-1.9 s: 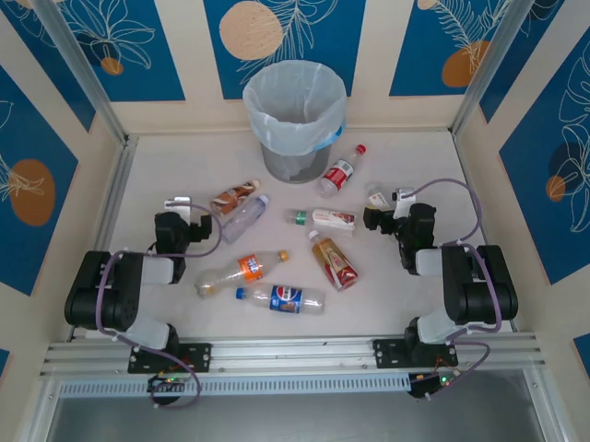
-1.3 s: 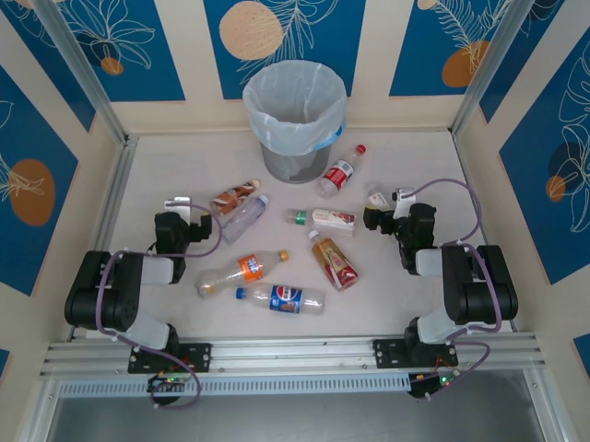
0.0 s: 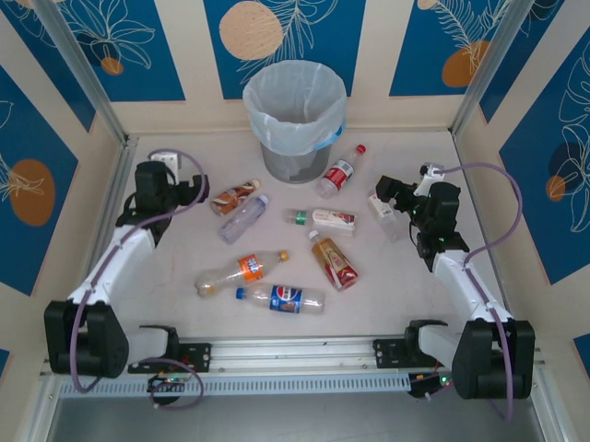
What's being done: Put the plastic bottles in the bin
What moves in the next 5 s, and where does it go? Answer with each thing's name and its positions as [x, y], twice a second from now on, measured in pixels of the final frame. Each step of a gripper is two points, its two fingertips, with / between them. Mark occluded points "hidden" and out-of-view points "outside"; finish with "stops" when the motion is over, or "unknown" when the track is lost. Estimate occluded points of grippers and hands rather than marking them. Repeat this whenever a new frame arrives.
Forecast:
brown-label bottle with white cap: [234, 198] [234, 198] [234, 198] [233, 198] [231, 195] [232, 177] [230, 138] [249, 87] [282, 66] [295, 80] [300, 91]
clear bluish bottle: [244, 219] [244, 219] [251, 224] [257, 228] [261, 231] stops
robot's left gripper: [168, 182]/[202, 180] [205, 189]/[234, 195] [219, 189]/[241, 201] [226, 197]/[241, 207] [226, 195]/[238, 204] [219, 179]/[234, 186] [224, 146]/[239, 148] [243, 90]/[257, 89] [283, 66]/[296, 67] [293, 93]/[306, 97] [296, 97]/[312, 104]
robot's right gripper: [385, 177]/[413, 185] [380, 182]/[406, 193] [377, 184]/[404, 194] [376, 187]/[404, 196] [376, 189]/[405, 199] [376, 188]/[405, 198] [375, 188]/[404, 198] [375, 189]/[405, 198] [379, 192]/[409, 202] stops

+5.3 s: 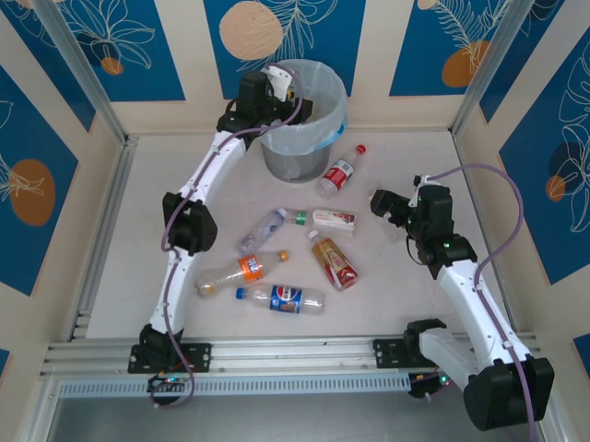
clear bottle with white label: [384, 213] [384, 213] [384, 213] [384, 213] [384, 213] [386, 213] [387, 213] [388, 211] [390, 201] [384, 178] [371, 150]
robot's left gripper: [296, 96]/[313, 104] [292, 94]/[317, 105] [286, 75]/[312, 85] [258, 116]/[288, 123] [221, 156]/[254, 156] [200, 175]/[234, 172] [199, 175]/[233, 172] [193, 177]/[227, 172] [192, 181]/[224, 174] [186, 185]/[216, 174] [193, 187]/[221, 176]
robot's right gripper: [380, 196]/[410, 206] [378, 200]/[408, 210] [382, 204]/[413, 214] [376, 203]/[406, 208] [373, 202]/[402, 201] [372, 208]/[400, 204] [371, 208]/[394, 204] [375, 207]/[394, 203] [379, 197]/[400, 194] [379, 170]/[400, 170] [359, 135]/[378, 140]

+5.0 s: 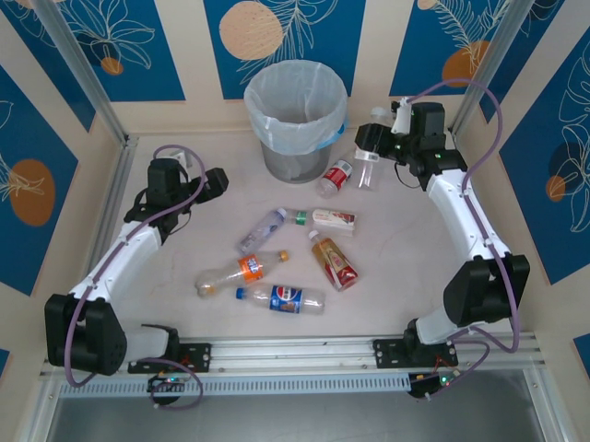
clear bottle with white label: [371, 150] [351, 114] [331, 77] [321, 74] [309, 92] [303, 101] hidden hidden hidden hidden hidden
robot's left gripper: [193, 187]/[221, 176] [198, 189]/[225, 179] [201, 191]/[227, 181] [204, 195]/[230, 186] [204, 197]/[230, 188] [205, 198]/[231, 189] [206, 198]/[232, 190] [209, 204]/[235, 196] [208, 228]/[238, 224] [214, 239]/[247, 243] [239, 229]/[268, 239]
robot's right gripper: [359, 134]/[377, 139] [338, 79]/[352, 87] [322, 42]/[335, 51] [313, 58]/[327, 65] [293, 82]/[310, 81] [291, 94]/[308, 92] [291, 91]/[311, 89] [290, 90]/[315, 87] [302, 79]/[331, 74] [336, 145]/[364, 146] [362, 175]/[390, 185]

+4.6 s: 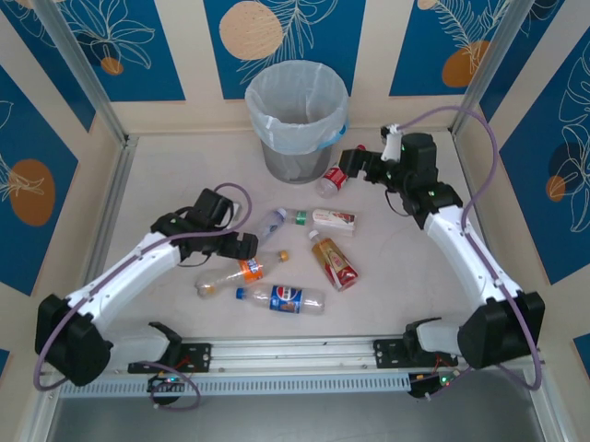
clear bluish bottle: [262, 231] [262, 231] [262, 231] [262, 231] [261, 231] [259, 228] [260, 218] [265, 200] [278, 159] [292, 114] [292, 90]
robot's left gripper: [219, 241]/[251, 247] [243, 226]/[272, 235] [252, 223]/[279, 235] [254, 223]/[278, 235] [257, 224]/[274, 234] [257, 222]/[271, 230] [257, 212]/[271, 218] [262, 192]/[277, 197] [273, 154]/[288, 160] [288, 106]/[304, 111] [289, 65]/[306, 66]
robot's right gripper: [343, 155]/[372, 158] [363, 175]/[390, 185] [365, 173]/[392, 185] [365, 173]/[392, 185] [365, 172]/[391, 185] [365, 173]/[392, 186] [364, 174]/[391, 185] [362, 171]/[390, 180] [359, 173]/[387, 178] [361, 174]/[390, 178] [364, 175]/[393, 181]

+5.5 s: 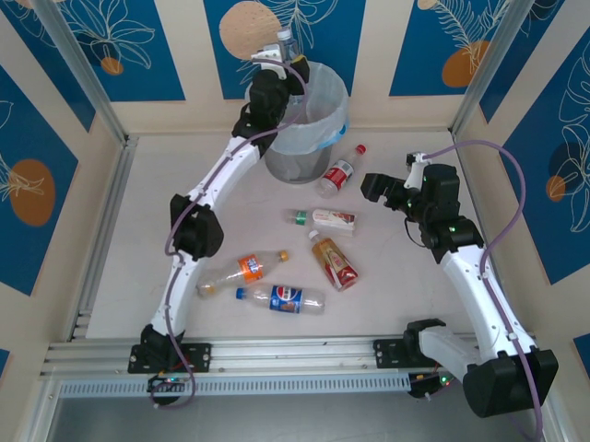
clear bluish bottle: [291, 66] [292, 84] hidden hidden hidden hidden hidden hidden hidden hidden hidden
clear bottle with red label and cap: [340, 172] [340, 172] [340, 172] [340, 172] [340, 172] [340, 172] [340, 172] [340, 172] [340, 172] [344, 177] [354, 181]
robot's left gripper: [283, 60]/[300, 57] [279, 73]/[300, 69] [276, 78]/[302, 71] [279, 76]/[308, 72] [281, 58]/[313, 56] [262, 99]/[294, 101] [217, 158]/[250, 155] [188, 189]/[221, 180] [183, 191]/[216, 183] [180, 195]/[213, 186] [179, 198]/[212, 190]
robot's right gripper: [367, 178]/[396, 184] [367, 181]/[396, 187] [367, 182]/[396, 188] [364, 185]/[393, 194] [363, 187]/[390, 198] [364, 182]/[388, 199] [356, 169]/[376, 189] [347, 150]/[364, 171] [337, 153]/[355, 172] [338, 166]/[357, 180] [348, 179]/[368, 189]

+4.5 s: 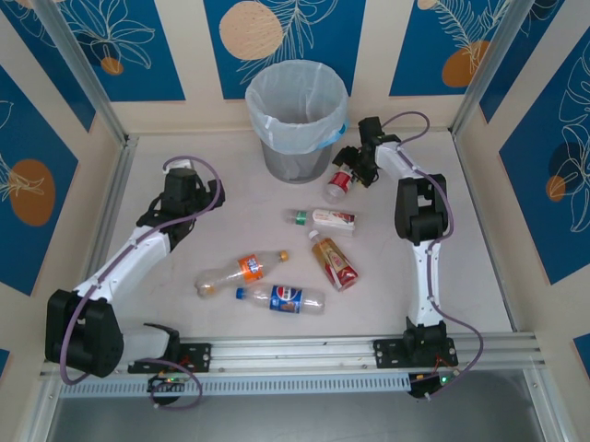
clear bottle with red label and cap: [344, 177] [354, 181] [364, 185] [365, 186] [366, 186] [369, 178] [371, 156] [360, 127] [345, 96] [331, 73] [323, 75]
robot's left gripper: [180, 195]/[213, 186] [179, 198]/[212, 190] [179, 198]/[211, 189] [177, 200]/[210, 191] [178, 202]/[210, 192] [179, 202]/[211, 193] [182, 204]/[214, 195] [184, 204]/[216, 195] [191, 199]/[222, 193] [206, 201]/[234, 200] [206, 201]/[235, 200]
robot's right gripper: [338, 166]/[357, 179] [348, 179]/[367, 188] [352, 175]/[378, 182] [350, 184]/[376, 184] [354, 187]/[372, 187] [358, 178]/[375, 178] [360, 158]/[377, 160] [356, 128]/[371, 134] [342, 79]/[353, 88] [320, 63]/[330, 72] [309, 72]/[323, 76]

